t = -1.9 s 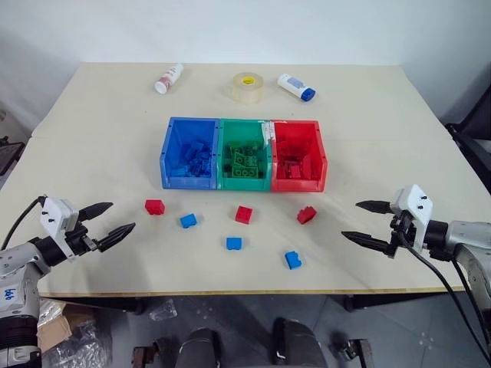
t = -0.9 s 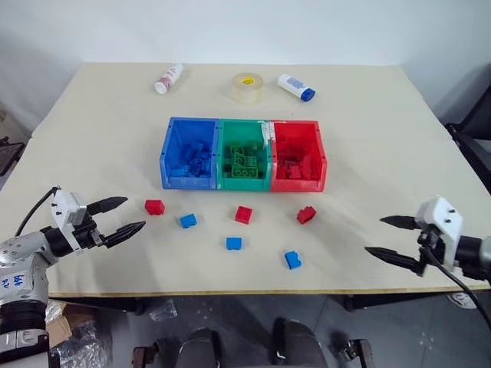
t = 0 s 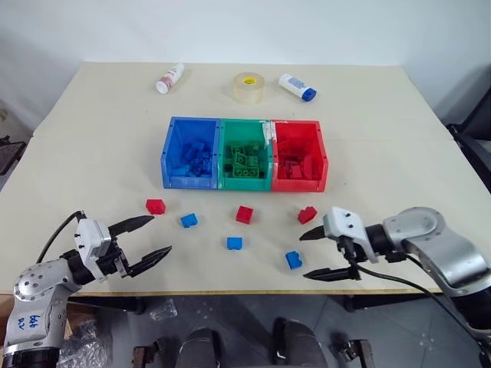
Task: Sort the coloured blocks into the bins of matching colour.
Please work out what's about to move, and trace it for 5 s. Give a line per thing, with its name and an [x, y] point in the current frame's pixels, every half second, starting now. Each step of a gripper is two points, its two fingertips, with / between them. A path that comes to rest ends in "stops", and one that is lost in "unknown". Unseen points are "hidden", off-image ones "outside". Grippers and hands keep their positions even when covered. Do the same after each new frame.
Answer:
blue block: [293, 260] [292, 253] [287, 232] [238, 163] [215, 149] [201, 151] [188, 154] stops
red block: [307, 215] [307, 215] [306, 215] [303, 214] [303, 214] [305, 214] [306, 215] [306, 215] [307, 214] [307, 207] [302, 191]
left gripper: [155, 217]/[172, 246] [155, 210]/[174, 239] [164, 204]/[182, 232] [175, 201]/[192, 229] [177, 200]/[193, 228] [177, 200]/[192, 228] [176, 199]/[191, 228] [181, 196]/[194, 225] [182, 202]/[195, 231] [184, 208]/[193, 242] [186, 206]/[193, 241]
right gripper: [298, 239]/[302, 275] [281, 246]/[284, 265] [272, 226]/[273, 242] [227, 154]/[221, 169] [246, 155]/[238, 175] [283, 177]/[274, 203] [321, 199]/[310, 231] [332, 203]/[319, 234] [309, 205]/[301, 227] [302, 202]/[296, 216] [306, 196]/[299, 215]

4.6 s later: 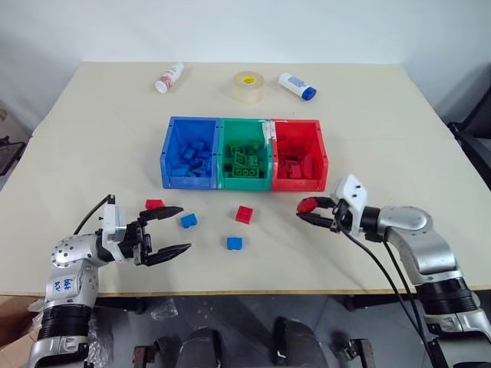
red block: [307, 205] [301, 187] [295, 169] [289, 154] [289, 154] [288, 154] [291, 154] [295, 155] stops
blue block: [234, 243] [235, 243] [235, 243] [234, 243] [234, 243] [234, 243] [236, 243] [238, 243] [239, 242] [233, 224] [208, 161]
left gripper: [184, 209]/[192, 245] [186, 206]/[194, 240] [189, 202]/[196, 235] [190, 199]/[197, 232] [185, 207]/[195, 240] [180, 215]/[193, 248] [152, 228]/[174, 258] [196, 225]/[214, 257] [238, 224]/[248, 249] [240, 217]/[245, 229] [208, 153]/[221, 167]
right gripper: [302, 201]/[296, 214] [308, 194]/[300, 215] [314, 188]/[304, 216] [331, 196]/[321, 232] [320, 205]/[314, 242] [309, 215]/[307, 253] [311, 215]/[314, 254] [313, 214]/[314, 251] [321, 219]/[317, 256] [331, 215]/[323, 252] [336, 203]/[327, 239]

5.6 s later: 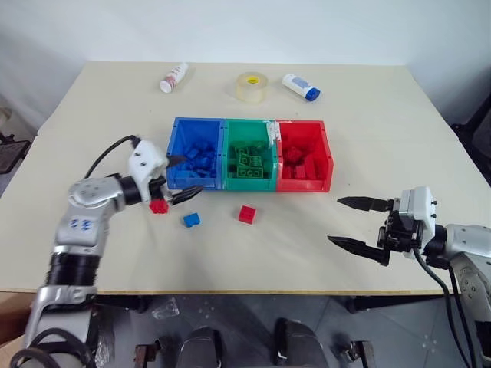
red block: [247, 215] [250, 215] [248, 215] [249, 215] [261, 207] [299, 146] [295, 162] stops
blue block: [192, 220] [196, 219] [193, 220] hidden hidden hidden hidden [193, 220] [193, 220] [193, 220] [193, 206]
left gripper: [188, 159]/[205, 186] [132, 220]/[144, 251] [203, 206]/[216, 237] [248, 205]/[259, 232] [261, 197]/[270, 215] [307, 134]/[323, 150] [292, 137]/[308, 166] [189, 195]/[205, 224] [164, 212]/[180, 238] [189, 207]/[203, 229] [197, 200]/[205, 210]
right gripper: [337, 200]/[327, 237] [336, 197]/[330, 232] [334, 198]/[328, 234] [338, 205]/[328, 240] [344, 207]/[332, 241] [357, 205]/[338, 238] [356, 202]/[338, 235] [339, 193]/[329, 228] [329, 193]/[323, 227] [326, 196]/[320, 231] [330, 197]/[322, 232]

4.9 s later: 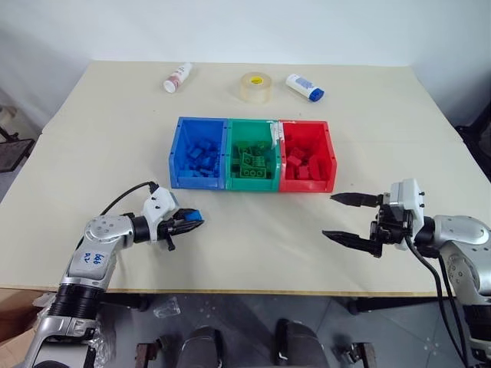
blue block: [196, 153] [197, 153] [196, 153] [186, 155] [190, 154] [187, 155] [190, 154] [193, 154] hidden hidden [197, 153]
red block: [298, 155] [298, 155] [297, 155] [288, 153] [292, 153] [289, 153] [292, 154] [295, 154] stops
blue block: [207, 163] [208, 162] [206, 163] [196, 164] [201, 163] [198, 164] [201, 164] [204, 163] hidden hidden [208, 163]
blue block: [193, 217] [192, 162] [199, 143] [191, 144] [196, 143] [193, 144] [196, 144] [199, 143] hidden hidden [203, 143]
red block: hidden [162, 204] [160, 205] [153, 209] [156, 206] [153, 208] [164, 195] [175, 183] [271, 134] [290, 143] [294, 157]
left gripper: [199, 211]/[205, 221] [193, 155]/[204, 166] [197, 132]/[217, 156] [143, 169]/[163, 198] [73, 234]/[99, 258] [137, 196]/[157, 219] [158, 186]/[175, 205] [180, 176]/[193, 192] [279, 126]/[291, 141] [261, 136]/[270, 157] [215, 153]/[224, 181]
right gripper: [330, 197]/[321, 232] [332, 199]/[323, 232] [336, 195]/[325, 228] [335, 188]/[328, 223] [329, 190]/[330, 226] [326, 193]/[325, 229] [331, 194]/[328, 230] [336, 195]/[330, 231] [346, 205]/[335, 241] [346, 200]/[336, 236] [343, 192]/[334, 228]

